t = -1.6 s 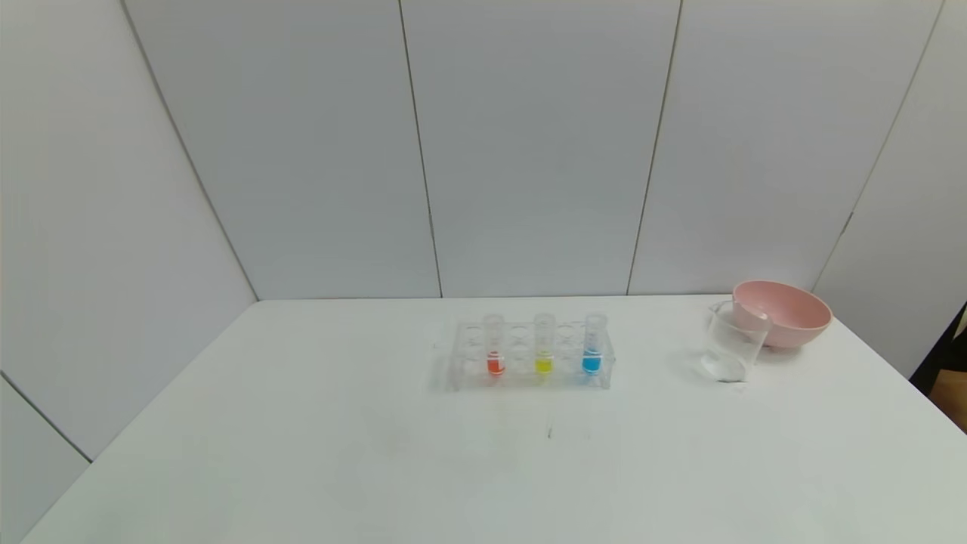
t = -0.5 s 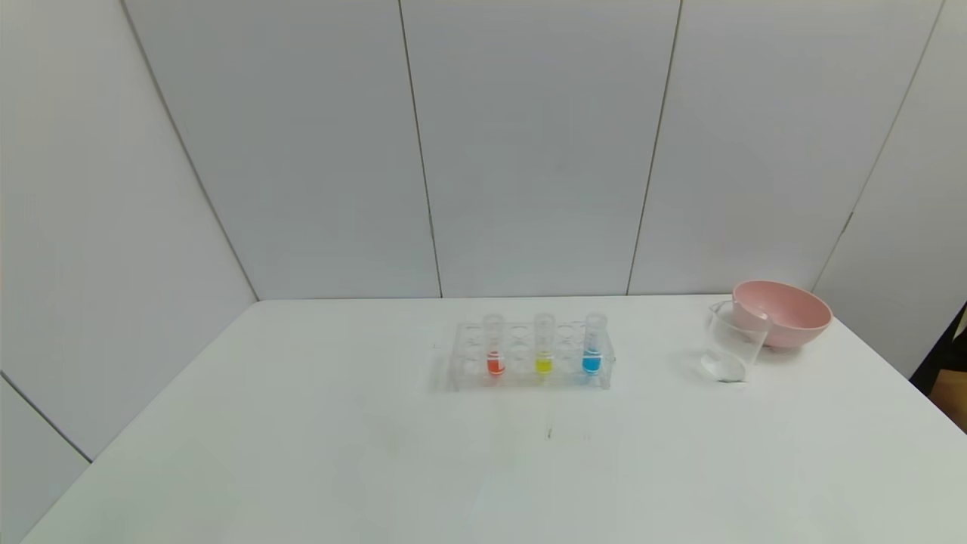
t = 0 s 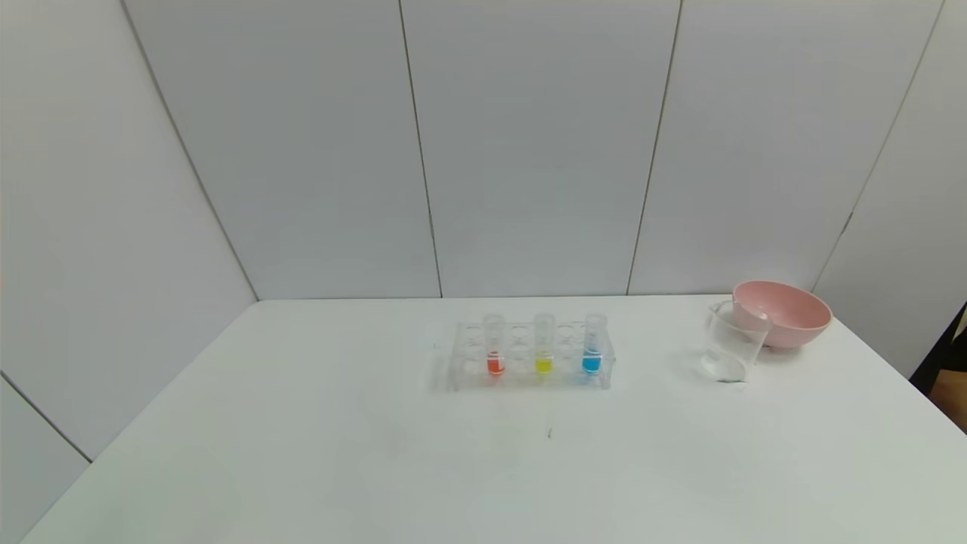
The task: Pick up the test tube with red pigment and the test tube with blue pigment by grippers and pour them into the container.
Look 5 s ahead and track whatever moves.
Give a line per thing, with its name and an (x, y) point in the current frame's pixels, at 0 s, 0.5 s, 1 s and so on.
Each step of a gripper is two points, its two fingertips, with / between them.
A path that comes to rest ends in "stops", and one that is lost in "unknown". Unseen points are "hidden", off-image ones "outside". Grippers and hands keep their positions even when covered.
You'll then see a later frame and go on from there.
robot's right gripper: outside (799, 390)/(885, 383) (614, 427)/(701, 407) (501, 418)/(585, 398) (454, 395)/(527, 377) (456, 352)/(522, 342) (465, 333)/(526, 326) (467, 333)/(525, 326) (488, 329)/(505, 327) (489, 317)/(506, 315) (486, 278)/(504, 276)

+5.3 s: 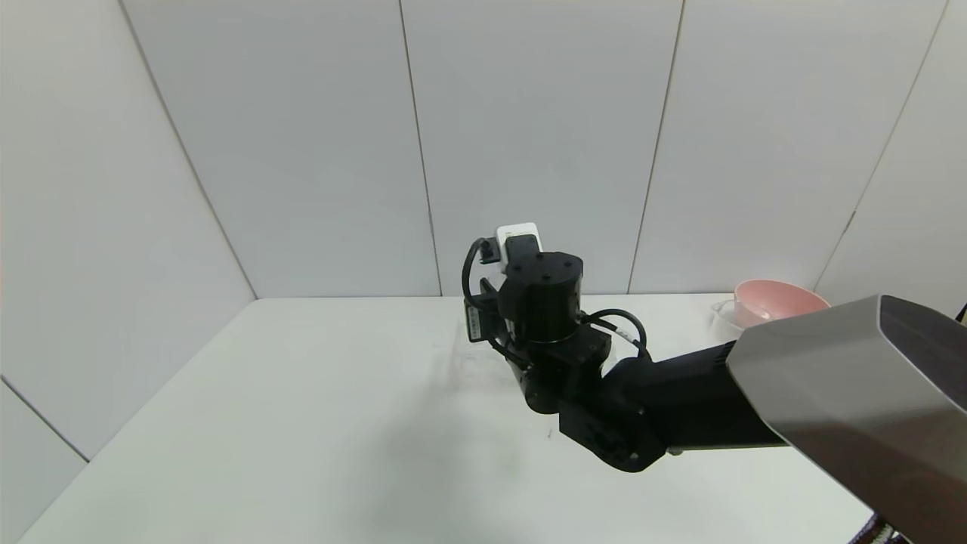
test tube with red pigment: hidden hidden (663, 363) (784, 341) (823, 319) (813, 310) (810, 304) (828, 293) (831, 292) (824, 295) (817, 297)
robot's right gripper: (489, 282)/(507, 279) (518, 328)/(537, 322) (661, 347)/(678, 341) (800, 326)/(816, 322) (824, 294)/(840, 289) (799, 302)/(812, 295) (792, 293)/(804, 285) (814, 283)/(822, 271) (815, 282)/(821, 268) (815, 290)/(817, 275) (799, 299)/(800, 283)

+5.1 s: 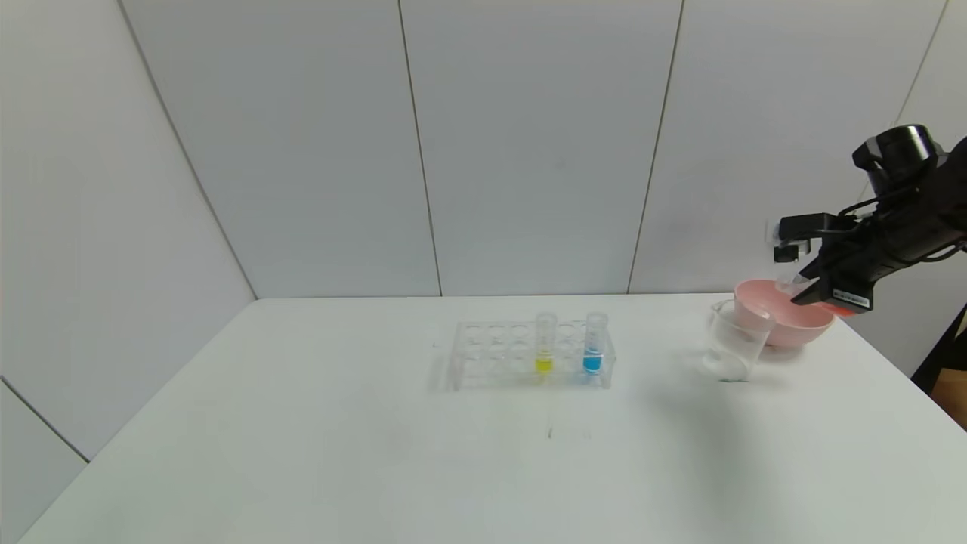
test tube with red pigment: (816, 298) (807, 301) (799, 305) (799, 309) (809, 303) (809, 293) (814, 283) (815, 274) (810, 266) (800, 259) (787, 253)
robot's right gripper: (796, 298)/(797, 283) (792, 300)/(792, 285) (778, 309)/(777, 294) (783, 317)/(783, 301) (794, 311)/(793, 295) (795, 301)/(793, 285) (798, 293)/(794, 277) (801, 279)/(794, 263) (795, 270)/(788, 254) (793, 269)/(789, 252) (743, 262)/(751, 249)

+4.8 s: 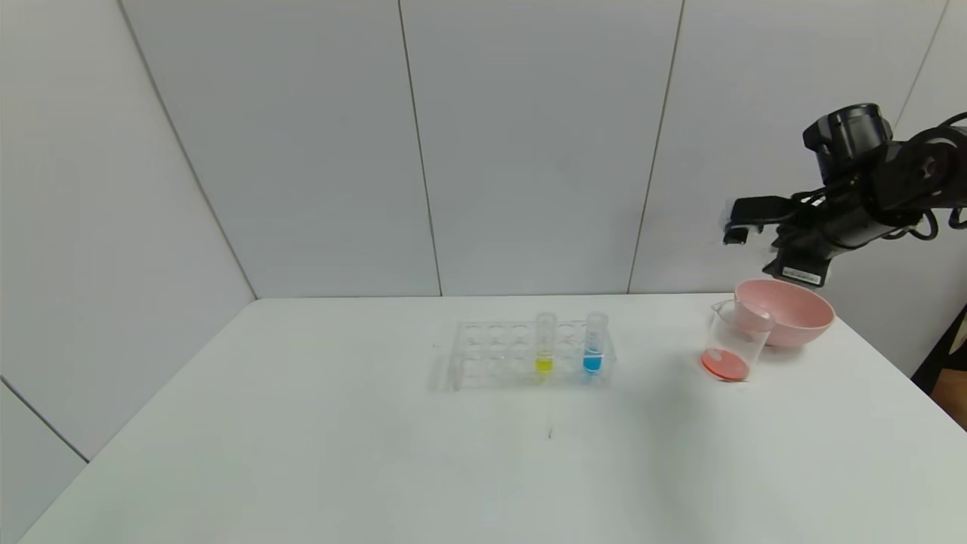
test tube with red pigment: (792, 255) (781, 249) (770, 242) (775, 241) (813, 252) (815, 270) (791, 293) (764, 310) stops
robot's right gripper: (766, 267)/(771, 252) (719, 233)/(732, 225) (731, 223)/(746, 220) (800, 217)/(817, 216) (825, 225)/(843, 225) (809, 256)/(825, 257) (792, 263)/(829, 265) (777, 268)/(829, 272) (759, 291)/(821, 291) (694, 328)/(773, 326) (621, 371)/(703, 365)

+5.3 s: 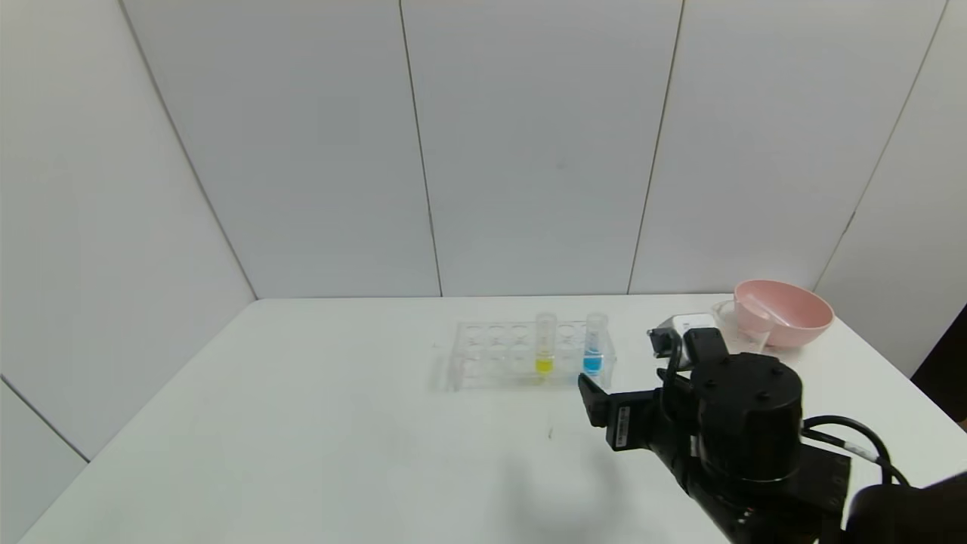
test tube with blue pigment: (594, 346) (594, 346) (594, 346) hidden hidden hidden hidden hidden hidden hidden (746, 346)
robot's right gripper: (587, 376)/(662, 371) (579, 343)/(646, 340) (572, 329)/(634, 325) (570, 331)/(632, 327) (570, 328)/(631, 324) (583, 329)/(618, 327) (593, 329)/(609, 328) (597, 303)/(614, 301) (602, 286)/(620, 284) (617, 302)/(635, 299) (739, 333)/(754, 326)

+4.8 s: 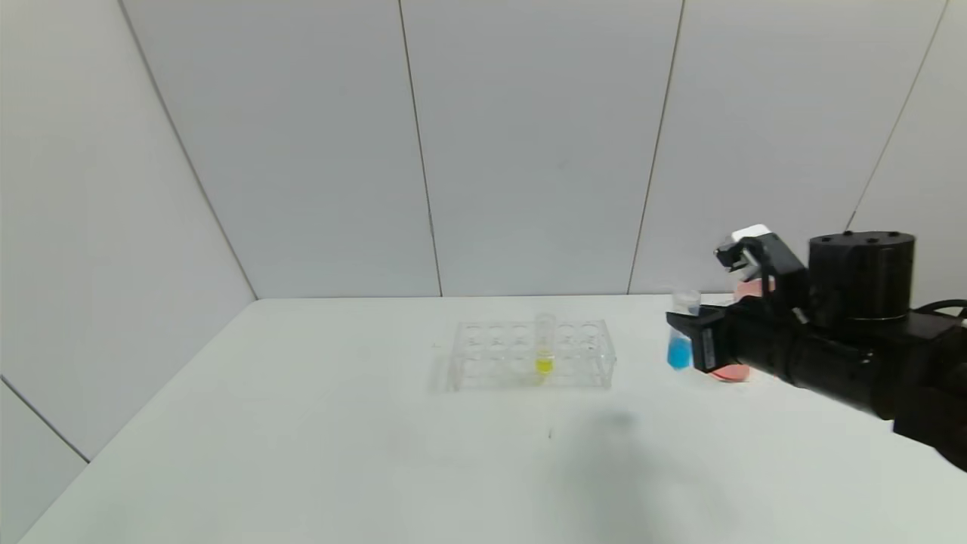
test tube with blue pigment: (683, 329) (835, 367) (911, 345) (873, 331) (834, 317) (823, 317) (817, 314) (812, 314) (817, 311) stops
robot's right gripper: (678, 316)/(695, 311) (831, 359)/(844, 350) (898, 330)/(908, 320) (855, 310)/(862, 301) (818, 309)/(823, 298) (805, 313)/(810, 301) (798, 312)/(803, 298) (793, 313)/(797, 299) (797, 312)/(800, 296) stops

